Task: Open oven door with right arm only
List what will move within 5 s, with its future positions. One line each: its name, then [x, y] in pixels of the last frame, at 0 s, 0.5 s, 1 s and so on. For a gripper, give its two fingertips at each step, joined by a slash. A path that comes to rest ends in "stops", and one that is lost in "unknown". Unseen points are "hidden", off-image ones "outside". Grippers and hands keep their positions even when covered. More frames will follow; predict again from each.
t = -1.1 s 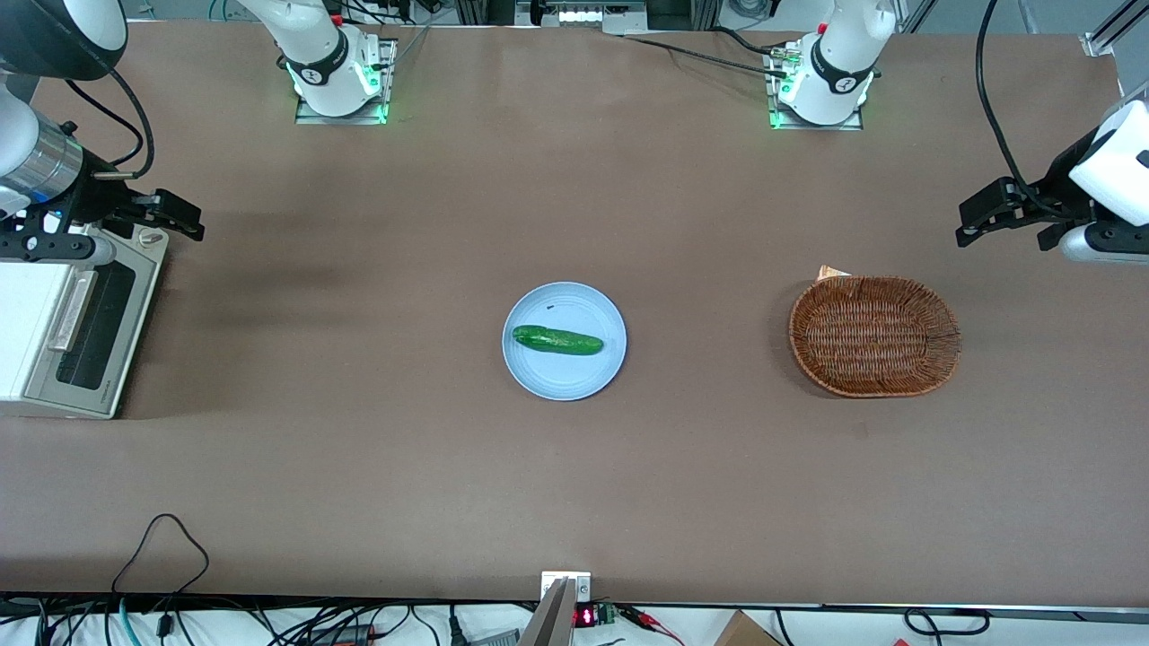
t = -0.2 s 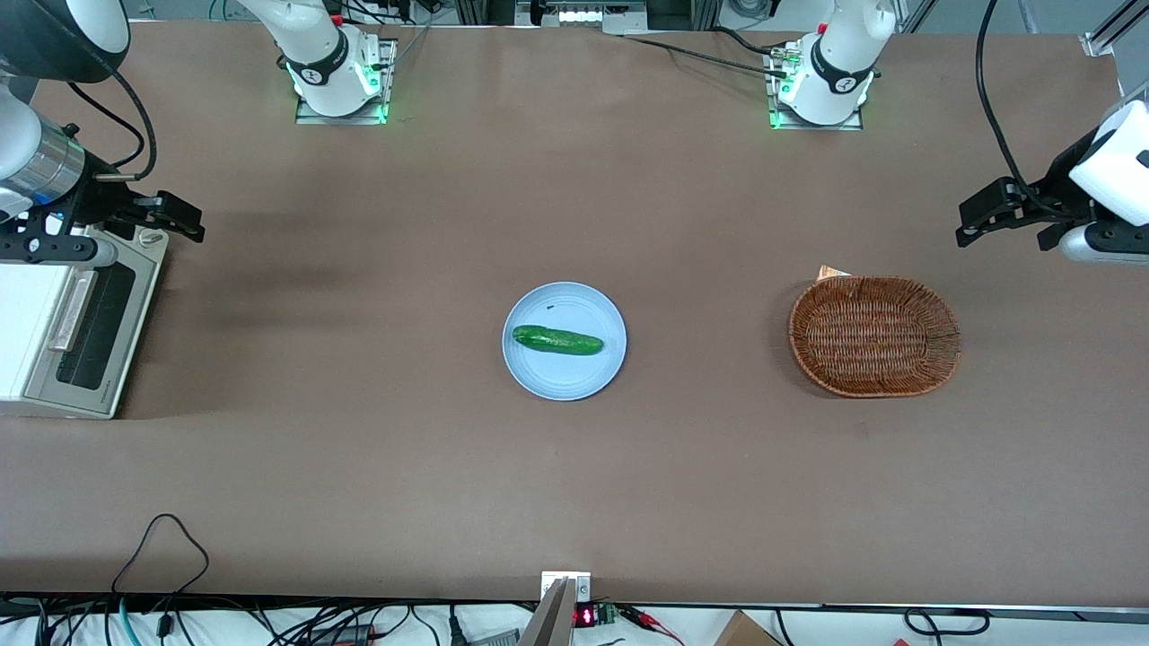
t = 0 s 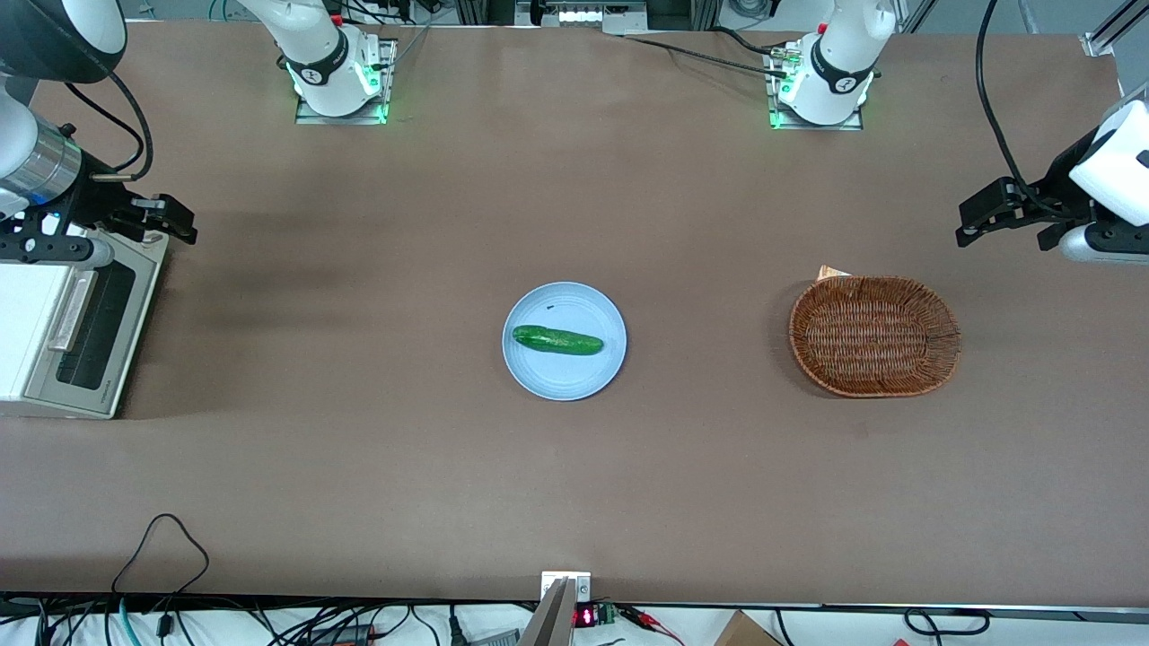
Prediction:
left gripper: [196, 240]/[192, 219] [180, 240]/[178, 215] [142, 249]/[148, 233] [105, 302]/[110, 283] [87, 312]/[92, 292] [70, 321]/[75, 302] [66, 322]/[72, 303] [66, 321]/[72, 303] [66, 320]/[72, 303] [73, 319]/[79, 303] [85, 320]/[90, 302]

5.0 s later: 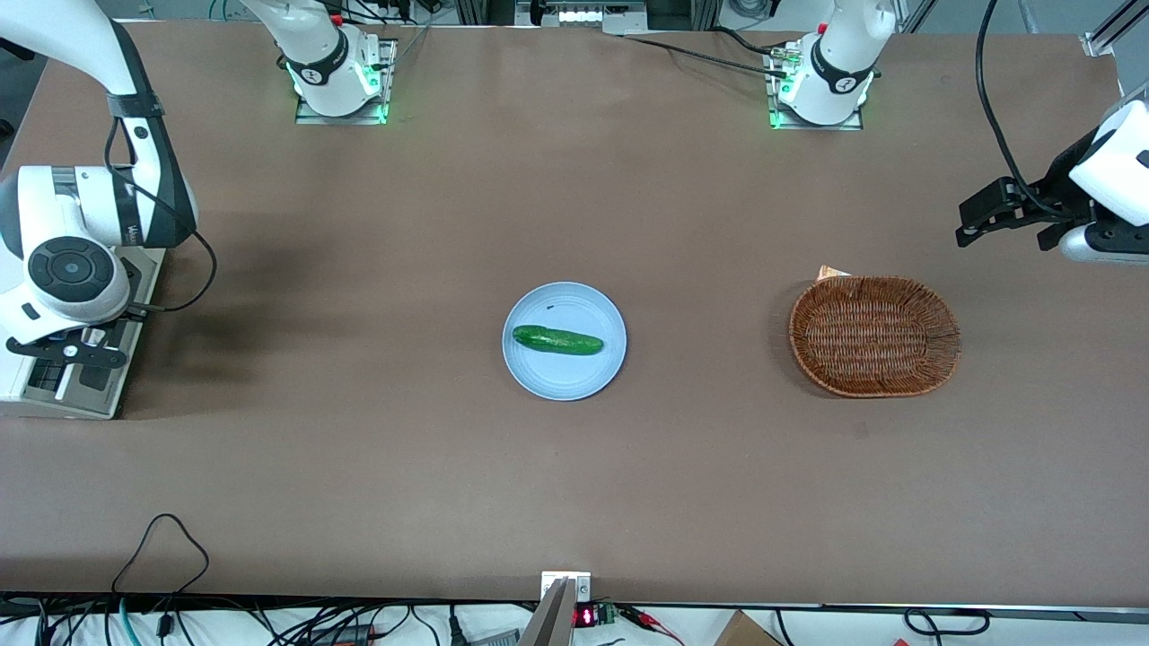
oven door with glass window: [102, 327] [120, 328] [150, 334] [165, 336] [172, 339] stops
left gripper: [83, 319]/[88, 301] [113, 321]/[118, 303] [168, 334]/[173, 316] [193, 342]/[199, 324] [209, 347]/[214, 329] [212, 349]/[217, 331] [215, 340]/[220, 322] [219, 324]/[223, 306] [221, 306]/[224, 288] [198, 261]/[198, 238] [195, 246]/[192, 221]

